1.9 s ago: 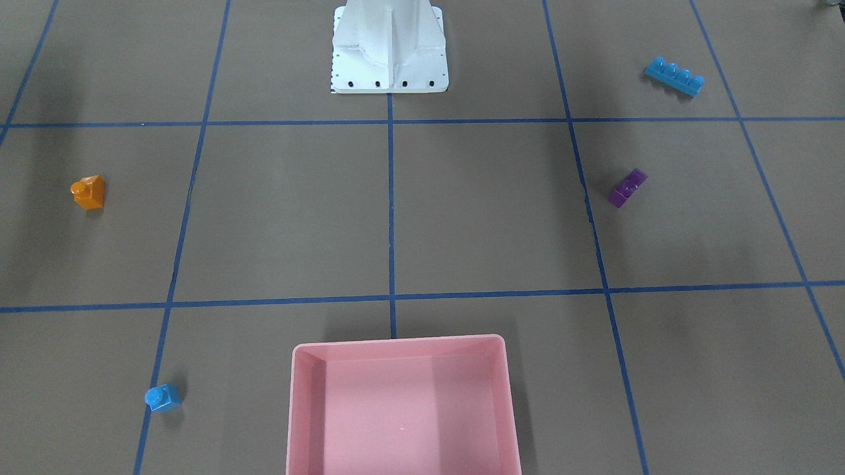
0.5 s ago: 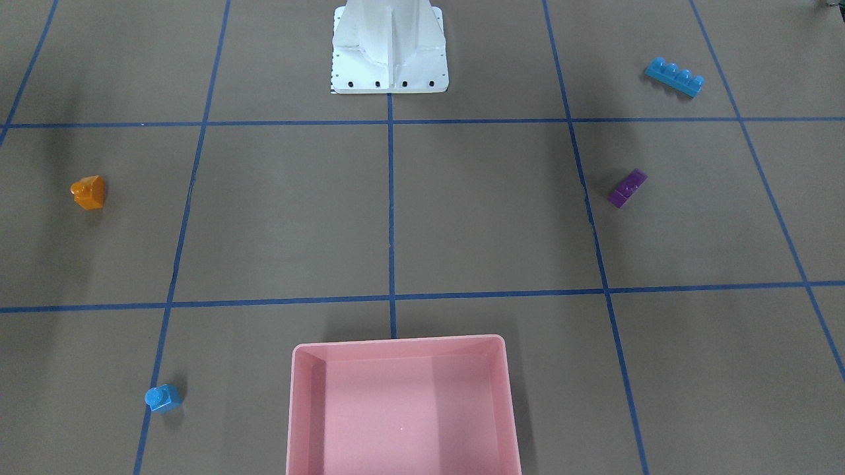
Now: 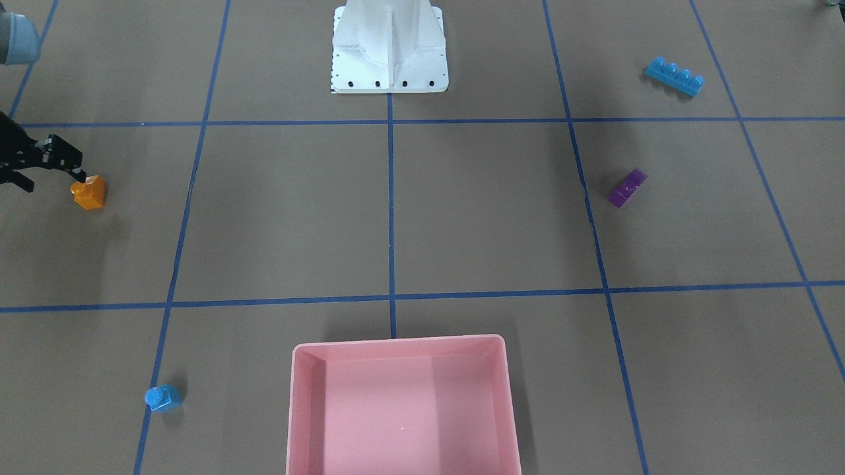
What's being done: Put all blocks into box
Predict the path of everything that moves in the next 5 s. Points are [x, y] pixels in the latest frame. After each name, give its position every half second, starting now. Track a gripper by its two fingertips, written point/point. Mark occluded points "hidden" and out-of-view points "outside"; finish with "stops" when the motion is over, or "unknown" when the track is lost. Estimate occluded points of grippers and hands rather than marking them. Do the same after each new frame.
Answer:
orange block: [88, 193] [88, 193] [90, 196] [92, 200] [143, 240] [201, 299] [260, 361] [313, 413] [327, 402] [325, 391] [327, 388]
robot's left gripper: outside outside outside outside outside/[843, 138] outside/[842, 138] outside/[842, 139] outside/[842, 139] outside/[842, 140] outside/[841, 140] [822, 166]/[778, 143]
robot's right gripper: [88, 183]/[40, 192] [114, 188]/[70, 196] [102, 192]/[83, 195] [108, 200]/[91, 203] [154, 237]/[136, 239] [252, 292]/[231, 292] [320, 368]/[297, 366] [328, 405]/[305, 403] [334, 393]/[309, 392] [345, 389]/[286, 389] [336, 379]/[272, 377]

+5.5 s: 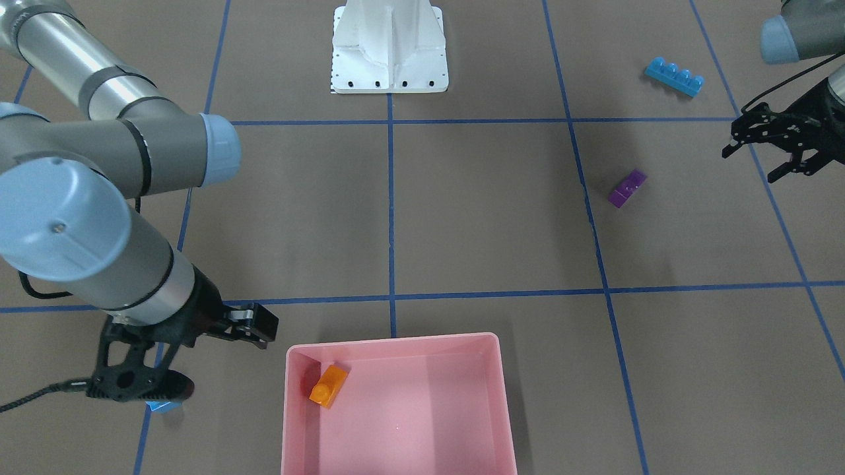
purple block: [627, 187] [627, 187] [627, 187] [627, 187] [622, 187] [609, 185] [570, 236] [523, 300] [479, 363] [477, 387] [476, 412]
robot's left gripper: [767, 179]/[724, 156] [714, 186]/[673, 163] [682, 190]/[643, 168] [652, 190]/[617, 170] [635, 188]/[620, 179] [619, 181]/[604, 175] [564, 196]/[548, 194] [506, 247]/[487, 246] [484, 350]/[462, 354] [504, 406]/[481, 412] [497, 394]/[447, 402]
robot's right gripper: [264, 341]/[199, 340] [149, 253]/[84, 257] [99, 211]/[35, 216] [95, 209]/[31, 213] [95, 210]/[31, 214] [97, 214]/[33, 219] [105, 239]/[40, 244] [116, 290]/[52, 297] [122, 331]/[59, 339] [125, 344]/[62, 352] [124, 346]/[61, 354]

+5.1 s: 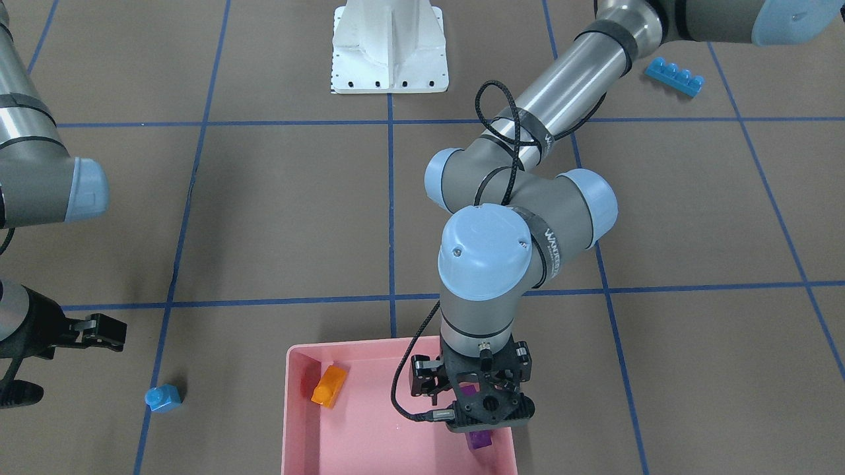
small blue block: [162, 397] [162, 397] [162, 397] [162, 397] [165, 409] [186, 424] [239, 436] [291, 448] [315, 435] stops
robot's left gripper: [497, 392]/[441, 399] [506, 370]/[444, 366] [580, 314]/[525, 300] [597, 292]/[545, 277] [596, 290]/[543, 275] [610, 267]/[560, 251] [619, 254]/[569, 238] [620, 254]/[570, 238] [621, 253]/[572, 238] [639, 231]/[592, 216] [693, 177]/[647, 158]
robot's right gripper: [124, 347]/[61, 354] [137, 372]/[74, 381] [172, 391]/[113, 405] [185, 391]/[137, 403] [174, 397]/[153, 402] [193, 425]/[171, 423] [253, 441]/[230, 432] [313, 449]/[289, 443] [334, 442]/[273, 431] [298, 409]/[231, 398] [216, 338]/[151, 332]

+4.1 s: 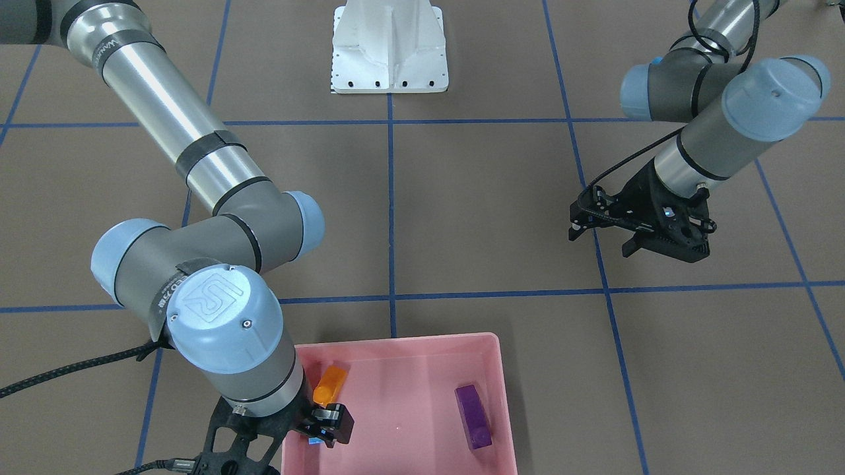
robot's left gripper: [622, 252]/[573, 237] [649, 221]/[602, 205] [707, 165]/[662, 145] [758, 109]/[715, 89] [762, 82]/[721, 75] [743, 71]/[711, 78] [739, 67]/[712, 82] [726, 70]/[696, 84] [711, 78]/[679, 90] [704, 77]/[675, 86] [700, 77]/[677, 84]
robot's right gripper: [332, 440]/[269, 428] [280, 394]/[213, 383] [194, 319]/[131, 314] [119, 239]/[56, 239] [105, 218]/[42, 218] stops

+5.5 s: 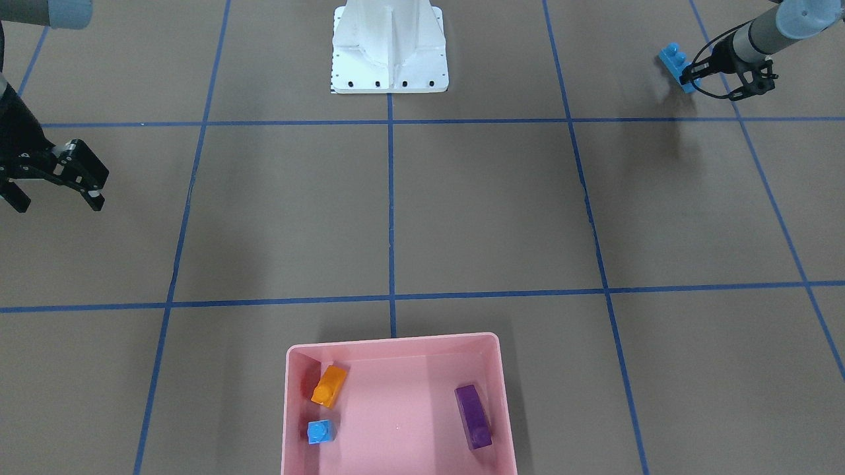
long blue studded block: [679, 67] [671, 66] [650, 60] [627, 57] [600, 85] [572, 127] [536, 191] [494, 275] [451, 359] [430, 402] [427, 408]
robot's left gripper: [694, 78]/[682, 82] [688, 77]/[677, 80] [662, 73]/[650, 74] [640, 68]/[628, 66] [617, 90]/[605, 87] [598, 139]/[583, 137] [553, 200]/[534, 199] [505, 297]/[483, 300] [470, 375]/[447, 384] [441, 381]/[418, 391] [430, 349]/[373, 370]
robot's right gripper: [104, 210]/[36, 212] [103, 210]/[35, 211] [98, 208]/[31, 209] [76, 174]/[11, 174] [46, 146]/outside [43, 144]/outside [43, 145]/outside [41, 144]/outside [14, 150]/outside outside outside

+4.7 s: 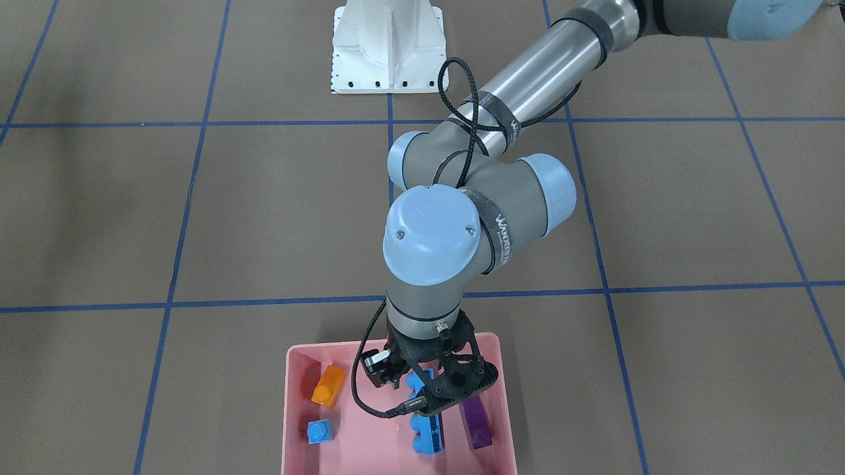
robot's left gripper: [432, 369]/[403, 382] [428, 338]/[369, 359] [501, 291]/[444, 294] [613, 249]/[560, 239] [631, 236]/[578, 224] stops

